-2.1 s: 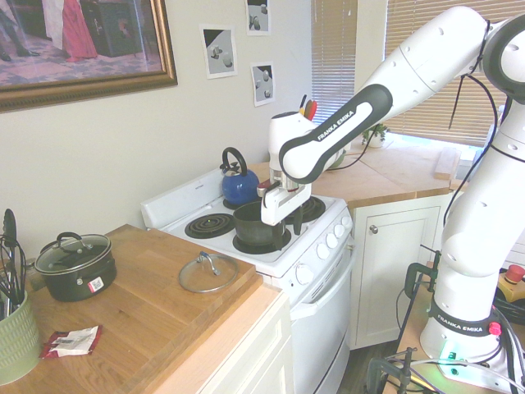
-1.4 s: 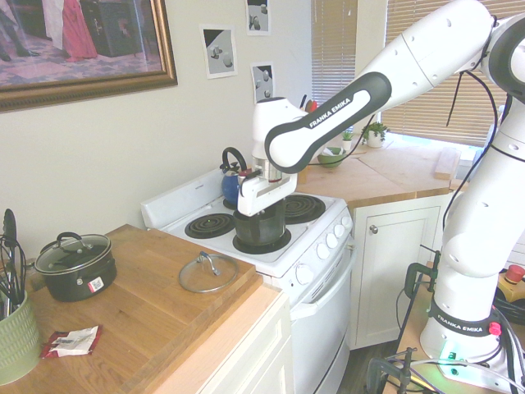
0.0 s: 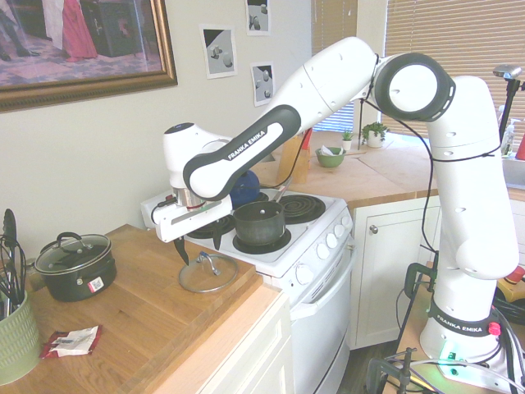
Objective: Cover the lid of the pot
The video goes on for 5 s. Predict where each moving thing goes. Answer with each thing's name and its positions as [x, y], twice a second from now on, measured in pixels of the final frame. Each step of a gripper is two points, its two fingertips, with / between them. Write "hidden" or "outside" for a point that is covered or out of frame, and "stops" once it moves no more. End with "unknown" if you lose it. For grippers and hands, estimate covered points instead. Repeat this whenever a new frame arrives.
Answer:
glass lid with metal handle: [208, 272] [208, 272] [208, 271] [208, 271] [208, 270] [204, 257] [209, 215] [225, 200] [241, 202] [257, 205] [259, 208]
robot gripper: [188, 264]/[217, 250] [192, 266]/[219, 252] [197, 266]/[219, 254] [200, 266]/[215, 257] [203, 265]/[212, 260] [200, 251]/[206, 248] [206, 208]/[212, 206] [222, 194]/[228, 192] [238, 196]/[243, 194] [254, 198]/[259, 197] [256, 201]/[261, 199]

